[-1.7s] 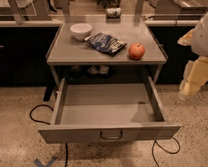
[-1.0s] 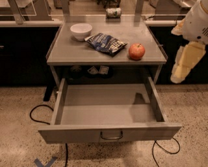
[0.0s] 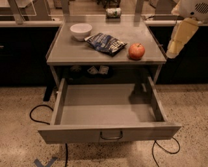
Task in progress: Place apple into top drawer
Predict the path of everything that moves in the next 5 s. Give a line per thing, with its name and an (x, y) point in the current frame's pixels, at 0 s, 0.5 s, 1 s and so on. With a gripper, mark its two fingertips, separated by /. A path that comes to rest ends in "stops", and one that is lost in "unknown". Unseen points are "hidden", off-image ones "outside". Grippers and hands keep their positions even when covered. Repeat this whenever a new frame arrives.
red apple: (136, 52) (136, 52) (136, 52) (136, 52) (136, 52) (136, 52) (135, 52) (135, 52) (135, 51) (134, 46) (126, 25)
robot gripper with yellow fingers: (171, 56)/(172, 12) (160, 51)/(158, 13) (151, 49)/(148, 15) (144, 52)/(141, 20) (134, 62)/(132, 33) (130, 66)/(128, 40) (129, 65)/(126, 43) (128, 64)/(126, 45) (128, 60)/(126, 46) (126, 54)/(125, 41) (118, 35)/(118, 22)

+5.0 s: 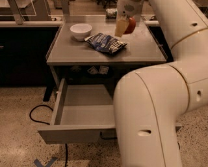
red apple: (126, 25) (117, 11) hidden hidden hidden hidden hidden hidden hidden hidden hidden
robot gripper with yellow fingers: (118, 35)/(118, 22) (108, 23)/(110, 8) outside outside outside outside outside (124, 3)/(130, 0) outside outside outside

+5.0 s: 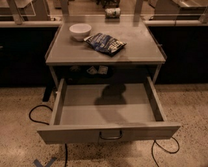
red apple: hidden hidden hidden hidden hidden hidden hidden (195, 9) (188, 18) (176, 37) (161, 55)
robot gripper with yellow fingers: outside outside outside outside outside outside outside (169, 16)/(181, 5) (161, 25)/(175, 13) (152, 40)/(166, 30) (139, 53)/(154, 46)

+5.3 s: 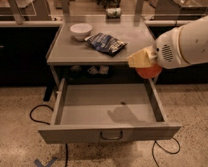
red apple: (149, 66) (145, 62) (141, 59) (138, 61) (129, 75) (117, 89) (110, 98) (109, 100) (107, 102) (107, 103) (106, 103)
robot gripper with yellow fingers: (129, 62)/(144, 56) (128, 58)/(141, 53) (127, 54)/(140, 50) (125, 56)/(137, 52) (117, 70)/(128, 66) (107, 85)/(118, 81) (100, 94)/(111, 90) (99, 96)/(110, 92) (98, 98)/(108, 94) (97, 98)/(109, 93) (94, 98)/(109, 91)

